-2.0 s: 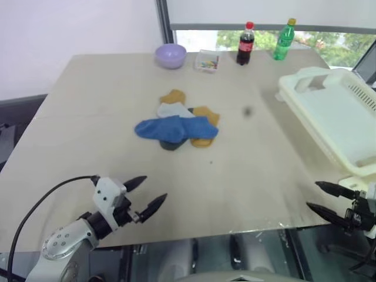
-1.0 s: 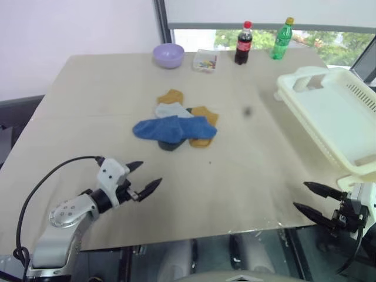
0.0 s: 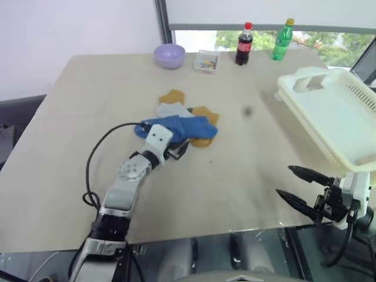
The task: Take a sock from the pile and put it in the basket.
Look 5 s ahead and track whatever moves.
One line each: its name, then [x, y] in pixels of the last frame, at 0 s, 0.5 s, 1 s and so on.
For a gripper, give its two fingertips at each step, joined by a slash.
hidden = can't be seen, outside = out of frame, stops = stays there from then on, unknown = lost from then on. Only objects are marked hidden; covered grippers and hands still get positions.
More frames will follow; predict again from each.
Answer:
blue sock: [160, 129] [160, 127] [179, 142] [202, 158] [220, 170] [223, 177] [226, 183] [232, 183] stops
left gripper: [171, 130]/[189, 140] [174, 132]/[178, 135] [187, 140]/[192, 144] [203, 147]/[210, 153] [208, 154]/[216, 160] [207, 172]/[213, 181] [206, 189]/[211, 200] [206, 202]/[213, 213] [200, 136]/[211, 145] [206, 130]/[220, 142] [210, 128]/[216, 133]
right gripper: [288, 167]/[276, 189] [291, 168]/[277, 191] [281, 170]/[266, 189] [267, 172]/[253, 187] [252, 173]/[239, 183] [252, 177]/[245, 183] [256, 180]/[253, 183] [270, 172]/[257, 189] [269, 160]/[256, 186] [272, 162]/[258, 187] [274, 160]/[259, 184]

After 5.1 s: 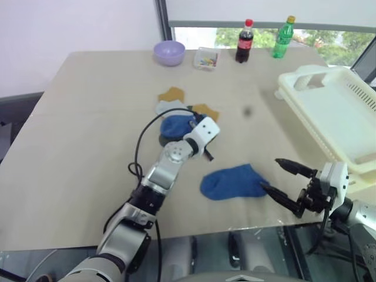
blue sock: [189, 126] [189, 126] [187, 126] [189, 125] [190, 123] [190, 121] [190, 120] [190, 117] [189, 114] stops
left gripper: [210, 128]/[215, 132] [207, 125]/[220, 133] [189, 122]/[199, 133] [179, 124]/[191, 134] [182, 120]/[191, 128] [184, 120]/[189, 124] [184, 117]/[190, 122] [182, 112]/[189, 118] [180, 107]/[189, 115] [178, 99]/[198, 115] [178, 94]/[201, 113]

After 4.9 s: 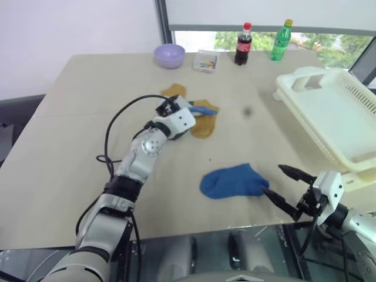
blue sock: [191, 112] [191, 110] [190, 111] [187, 112] [191, 117] [215, 133] [237, 147] [234, 149] [231, 150] [231, 150] [232, 155]
left gripper: [178, 95]/[201, 113] [177, 91]/[201, 110] [175, 90]/[199, 113] [177, 103]/[185, 109] [184, 113]/[188, 117] [207, 128]/[211, 131] [222, 143]/[227, 149] [214, 145]/[222, 156] [205, 145]/[212, 154] [208, 150]/[210, 153] [211, 160]/[213, 163]
right gripper: [278, 165]/[262, 188] [278, 166]/[262, 187] [278, 166]/[262, 188] [278, 166]/[263, 188] [279, 167]/[263, 188] [280, 166]/[263, 187] [277, 162]/[262, 178] [263, 155]/[257, 159] [257, 154]/[254, 156] [254, 153]/[252, 156] [255, 150]/[253, 152]

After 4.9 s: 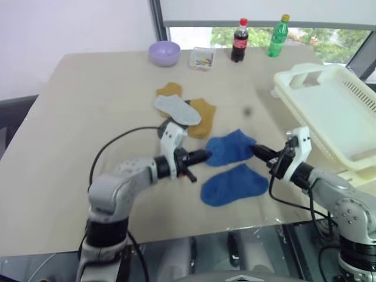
blue sock: [234, 185] [234, 186] [233, 187] [232, 174] [233, 169] [234, 167] [234, 167] [233, 167] [234, 166] [233, 165] [237, 166]
blue sock: [230, 149] [240, 180] [235, 181] [233, 172] [234, 165] [235, 164] [235, 165] [234, 166] [234, 165] [234, 164] [237, 164]
left gripper: [210, 152]/[212, 155] [213, 192]/[215, 195] [209, 193]/[211, 196] [205, 163]/[207, 166] [207, 166]/[209, 168] [209, 162]/[211, 164] [209, 162]/[211, 164] [208, 164]/[210, 166] [210, 162]/[212, 165] [200, 156]/[211, 160] [208, 156]/[218, 159]
right gripper: [251, 146]/[250, 148] [268, 167]/[266, 170] [263, 177]/[262, 180] [260, 183]/[258, 186] [263, 164]/[261, 167] [265, 165]/[263, 168] [263, 170]/[261, 172] [255, 158]/[248, 170] [242, 156]/[238, 171] stops

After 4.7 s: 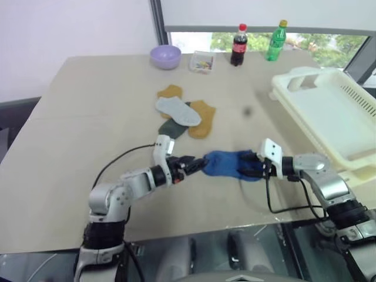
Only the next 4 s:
blue sock: [233, 165] [239, 166] [244, 167] [252, 169] [255, 170] [255, 168] [252, 169] [258, 154] [311, 128]
blue sock: [234, 164] [239, 164] [244, 163] [253, 166] [256, 167] [256, 166] [253, 167] [259, 152] [312, 126]
left gripper: [196, 157]/[209, 160] [216, 155]/[224, 158] [236, 153]/[239, 156] [250, 150]/[251, 153] [259, 152]/[261, 154] [251, 149]/[253, 152] [240, 161]/[246, 167] [233, 153]/[243, 170] [246, 137]/[259, 161]
right gripper: [240, 156]/[237, 170] [240, 157]/[238, 171] [241, 158]/[238, 173] [254, 157]/[249, 175] [269, 149]/[254, 172] [272, 152]/[254, 167] [261, 163]/[252, 169] [261, 153]/[258, 155] [313, 127]/[311, 130]

